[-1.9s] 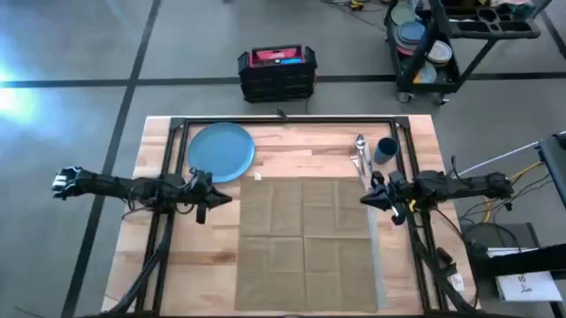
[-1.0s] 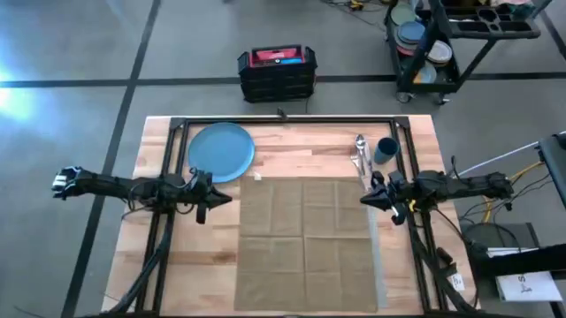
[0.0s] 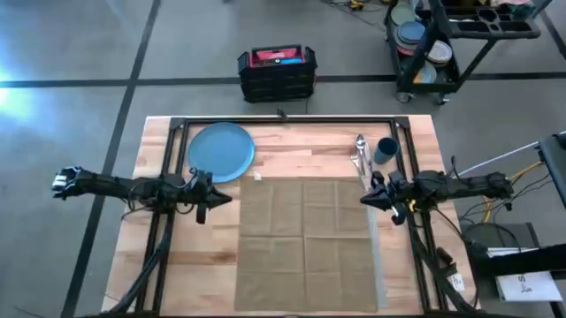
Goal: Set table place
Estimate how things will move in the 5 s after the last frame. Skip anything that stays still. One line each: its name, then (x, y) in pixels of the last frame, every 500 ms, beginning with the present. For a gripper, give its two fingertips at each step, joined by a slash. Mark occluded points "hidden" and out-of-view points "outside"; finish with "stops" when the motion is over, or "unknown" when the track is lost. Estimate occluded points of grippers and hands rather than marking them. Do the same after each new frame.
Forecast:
left gripper: (232, 200)/(232, 198) (232, 200)/(232, 198) (233, 197)/(233, 195) (233, 195)/(233, 193) (232, 186)/(232, 184) (227, 150)/(227, 148) (224, 106)/(224, 104) (248, 137)/(249, 133) (243, 171)/(249, 164) (242, 182)/(250, 170) (243, 183)/(254, 170)
right gripper: (360, 201)/(360, 200) (360, 201)/(360, 200) (359, 200)/(359, 198) (359, 199)/(359, 197) (361, 174)/(361, 173) (395, 137)/(395, 135) (398, 113)/(398, 111) (376, 149)/(374, 146) (374, 179)/(372, 174) (374, 196)/(370, 188) (371, 194)/(365, 183)

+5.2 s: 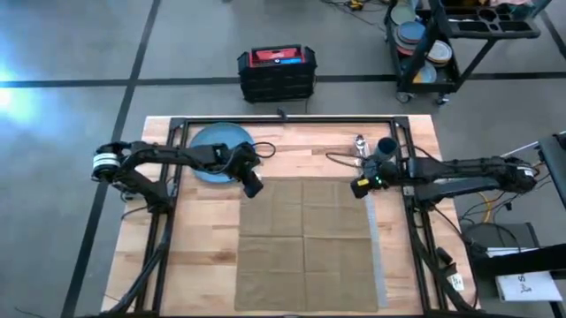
left gripper: (243, 184)/(255, 170) (242, 185)/(255, 170) (241, 185)/(252, 172) (240, 186)/(251, 174) (242, 186)/(252, 175) (241, 186)/(251, 175) (241, 185)/(249, 175) (241, 185)/(248, 175) stops

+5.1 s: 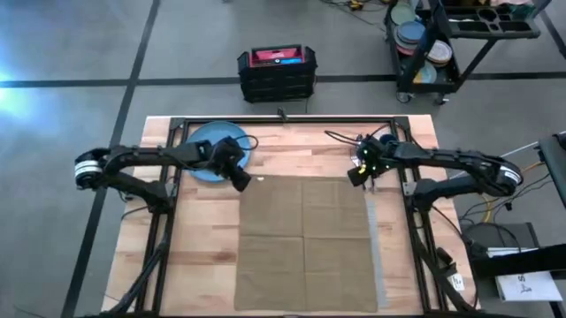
tan cloth napkin: (305, 245) (305, 245) (305, 245) (305, 245) (306, 246) (306, 248) (306, 249) (306, 249) (306, 249) (306, 253) (306, 264)
left gripper: (242, 178)/(244, 176) (242, 178)/(244, 176) (242, 179)/(244, 176) (241, 182)/(243, 180) (242, 190)/(243, 188) (245, 197)/(246, 195) (246, 199)/(247, 198) (243, 199)/(243, 198) (239, 199)/(239, 197) (236, 209)/(236, 207) (233, 228)/(234, 226)
right gripper: (366, 185)/(356, 175) (364, 185)/(356, 177) (362, 181)/(359, 179) (361, 180)/(359, 178) (359, 183)/(358, 181) (360, 185)/(359, 183) (361, 190)/(360, 188) (365, 192)/(364, 190) (370, 192)/(369, 191) (369, 206)/(368, 204) (370, 228)/(369, 226)

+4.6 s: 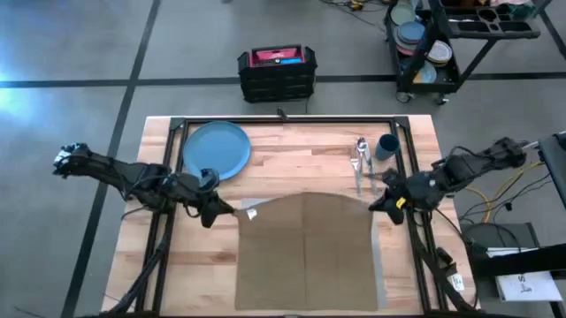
tan cloth napkin: (306, 254) (306, 267) (306, 272) stops
left gripper: (235, 211)/(236, 209) (232, 232)/(233, 231) (235, 256)/(235, 254) (237, 270)/(238, 269) (239, 274)/(239, 272) (239, 273)/(240, 271) (239, 275)/(240, 273) (239, 276)/(240, 274) (238, 277)/(239, 275) stops
right gripper: (369, 209)/(368, 208) (370, 233)/(369, 231) (368, 253)/(367, 251) (368, 265)/(367, 263) (368, 267)/(367, 265) (369, 266)/(368, 264) (369, 271)/(368, 269) (369, 280)/(369, 278) (371, 283)/(370, 281) (372, 286)/(372, 284) (373, 288)/(372, 286)

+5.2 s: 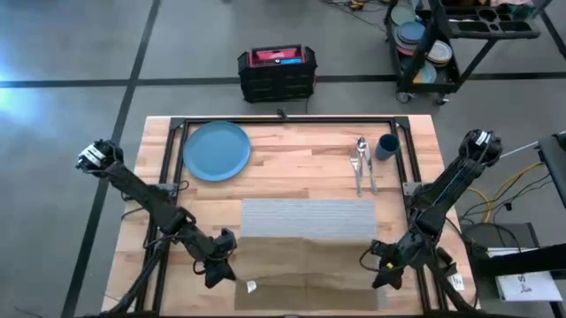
tan cloth napkin: (306, 274) (306, 274) (306, 267) (306, 255) (306, 257) (306, 262) (306, 260) (306, 252) (306, 245) (307, 240) (308, 239)
left gripper: (235, 280)/(236, 278) (235, 281)/(235, 279) (236, 253)/(237, 251) (239, 207)/(239, 205) (238, 207)/(239, 205) (237, 217)/(238, 216) (240, 213)/(241, 211) (245, 199)/(247, 197) (251, 182)/(252, 179) (251, 173)/(254, 167) (248, 175)/(253, 166)
right gripper: (372, 288)/(371, 286) (372, 286)/(371, 284) (373, 259)/(372, 257) (375, 215)/(374, 213) (373, 214)/(372, 213) (371, 225)/(370, 224) (369, 219)/(368, 217) (366, 200)/(365, 198) (364, 185)/(363, 182) (365, 182)/(364, 176) (366, 184)/(364, 176)

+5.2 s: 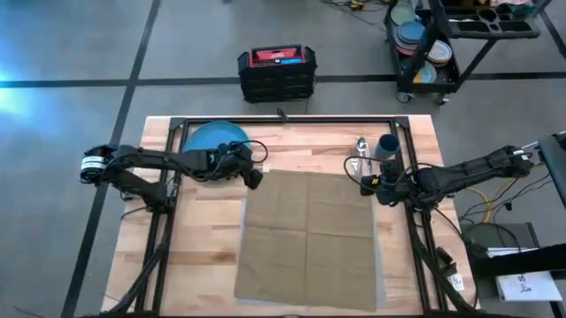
tan cloth napkin: (308, 239) (308, 239) (308, 239) (307, 240) (304, 240) (299, 237) stops
gray striped placemat: (311, 253) (311, 253) (311, 253) (310, 253) (305, 252) (296, 250) (295, 247) stops
left gripper: (248, 176)/(254, 166) (251, 205)/(257, 196) (255, 234)/(261, 227) (254, 252)/(258, 246) (245, 248)/(248, 244) (242, 228)/(245, 225) (242, 229)/(246, 225) (243, 229)/(246, 226) (245, 232)/(249, 229) (251, 238)/(255, 235) (256, 243)/(259, 239)
right gripper: (366, 185)/(364, 176) (367, 193)/(365, 185) (369, 202)/(366, 195) (369, 210)/(367, 204) (370, 219)/(368, 215) (372, 230)/(369, 227) (370, 229)/(367, 226) (367, 228)/(365, 225) (365, 224)/(362, 220) (360, 214)/(358, 210) (357, 206)/(355, 202)

